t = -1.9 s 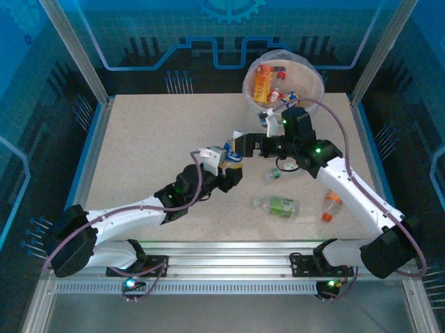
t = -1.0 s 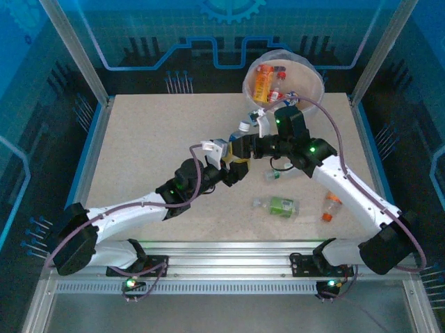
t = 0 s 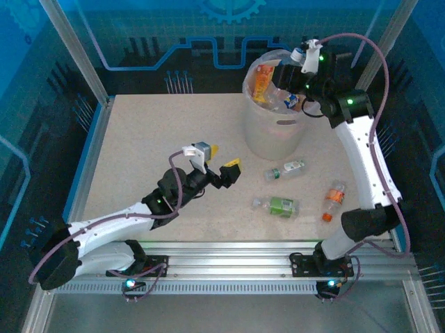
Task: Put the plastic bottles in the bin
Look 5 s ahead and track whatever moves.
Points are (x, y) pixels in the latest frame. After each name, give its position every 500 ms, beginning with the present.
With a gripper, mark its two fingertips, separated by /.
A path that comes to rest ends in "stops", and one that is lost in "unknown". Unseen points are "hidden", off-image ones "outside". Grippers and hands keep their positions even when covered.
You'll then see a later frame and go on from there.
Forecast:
clear bottle with blue label: (284, 79) (280, 88) (278, 91) (277, 94) (276, 94) (274, 94) stops
robot's left gripper: (218, 147)/(239, 159) (209, 151)/(231, 161) (206, 153)/(229, 161) (206, 154)/(228, 162) (205, 155)/(227, 163) (204, 155)/(227, 162) (204, 155)/(226, 163) (201, 158)/(224, 165) (230, 186)/(248, 205) (247, 195)/(263, 215) (250, 190)/(267, 208)
robot's right gripper: (275, 73)/(289, 75) (273, 80)/(287, 83) (268, 86)/(282, 89) (265, 87)/(286, 91) (270, 83)/(289, 87) (266, 94)/(278, 98) (266, 91)/(286, 94) (277, 140)/(303, 139) (279, 184)/(304, 188) (279, 189)/(301, 196) (277, 191)/(299, 199)

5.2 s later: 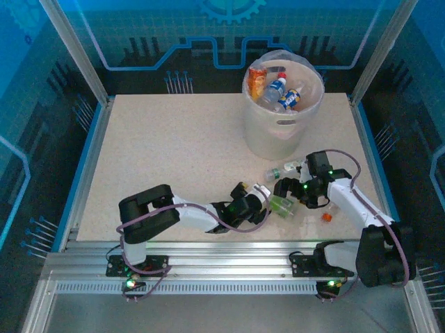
bottle with lime green label: (277, 204) (277, 204) (276, 203) (273, 202) (261, 179) (276, 101) hidden hidden hidden hidden (302, 99)
robot's left gripper: (247, 188)/(265, 205) (233, 182)/(254, 195) (213, 175)/(238, 182) (199, 177)/(225, 179) (190, 176)/(216, 176) (182, 172)/(207, 171) (180, 173)/(206, 171) (180, 173)/(206, 172) (177, 174)/(203, 173) stops
robot's right gripper: (277, 194)/(297, 201) (271, 200)/(290, 206) (265, 204)/(287, 204) (264, 210)/(278, 208) (253, 187)/(264, 184) (267, 108)/(280, 105) (277, 73)/(290, 68) (281, 82)/(293, 76) (297, 73)/(309, 68) (292, 82)/(310, 73) (287, 81)/(307, 72)

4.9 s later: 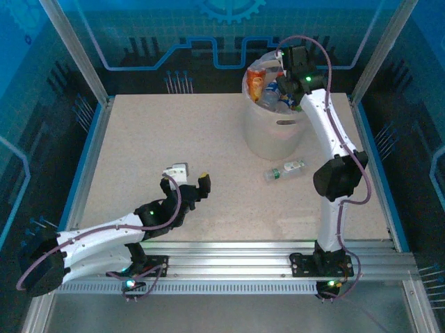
clear bottle with green and white label: (286, 170) (286, 170) (286, 170) (286, 170) (286, 170) (286, 171) (287, 172) (292, 178) (297, 180) (314, 154) (320, 103)
robot's right gripper: (288, 82)/(308, 72) (290, 78)/(315, 72) (301, 126)/(332, 130) (296, 170)/(318, 183) (288, 166)/(306, 181) (284, 161)/(302, 176) (284, 163)/(299, 174) (289, 166)/(304, 176) (292, 172)/(304, 178) (310, 145)/(324, 152) (320, 89)/(338, 92)

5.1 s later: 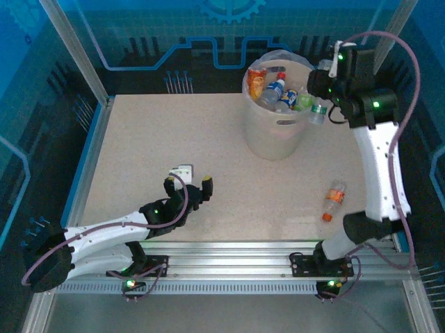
clear bottle with blue label: (271, 94) (271, 94) (271, 94) (271, 94) (271, 94) (271, 94) (271, 94) (271, 94) (272, 93) (273, 91) (279, 84)
clear bottle with green and white label: (321, 92) hidden hidden hidden hidden hidden hidden hidden hidden (303, 99) (303, 99)
robot's right gripper: (315, 79)/(333, 81) (291, 67)/(308, 64) (284, 68)/(300, 62) (279, 71)/(293, 63) (282, 75)/(300, 66) (280, 76)/(300, 68) (282, 72)/(307, 65) (290, 79)/(315, 75) (304, 95)/(322, 95) (299, 95)/(312, 96) (293, 97)/(309, 98)

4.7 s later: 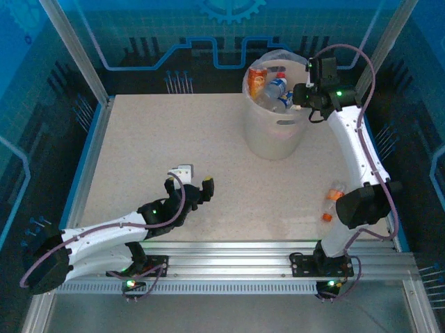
clear bottle with blue label: (273, 90) (282, 80) stops
robot's left gripper: (181, 177)/(207, 178) (181, 177)/(207, 178) (177, 177)/(203, 177) (154, 178)/(181, 173) (132, 181)/(159, 174) (118, 180)/(144, 171) (124, 175)/(149, 169) (133, 166)/(157, 162) (135, 160)/(159, 157) stops
robot's right gripper: (298, 95)/(310, 96) (291, 96)/(309, 97) (296, 95)/(320, 96) (306, 143)/(336, 146) (312, 166)/(339, 172) (308, 166)/(334, 170) (304, 160)/(329, 163) (303, 157)/(329, 160) (343, 162)/(365, 177) (330, 184)/(351, 200) (322, 193)/(341, 208)

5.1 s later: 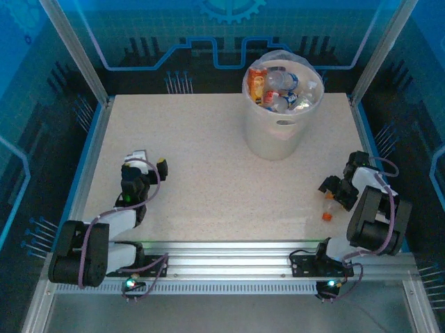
clear bottle with orange label and cap: (333, 199) (332, 189) (327, 136) (310, 91) (289, 82) (287, 88) (285, 94) stops
robot's right gripper: (323, 192)/(340, 204) (327, 188)/(333, 192) (324, 132)/(331, 136) (307, 87)/(314, 91) (286, 73)/(293, 78) (285, 81)/(297, 90) (289, 66)/(310, 78) (290, 83)/(318, 92) (312, 144)/(341, 151) (309, 165)/(335, 168) (302, 161)/(327, 162)

